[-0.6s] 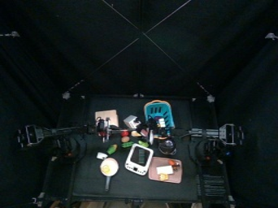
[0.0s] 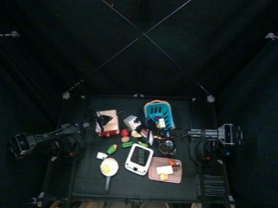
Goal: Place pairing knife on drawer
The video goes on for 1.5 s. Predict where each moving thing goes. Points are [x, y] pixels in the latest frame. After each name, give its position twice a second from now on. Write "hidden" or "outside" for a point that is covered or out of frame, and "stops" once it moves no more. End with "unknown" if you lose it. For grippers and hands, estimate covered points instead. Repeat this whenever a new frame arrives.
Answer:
black-handled paring knife: [116, 114] [113, 116] [112, 118] [111, 119]
robot's left gripper: [112, 122] [108, 121] [106, 122] [104, 121]

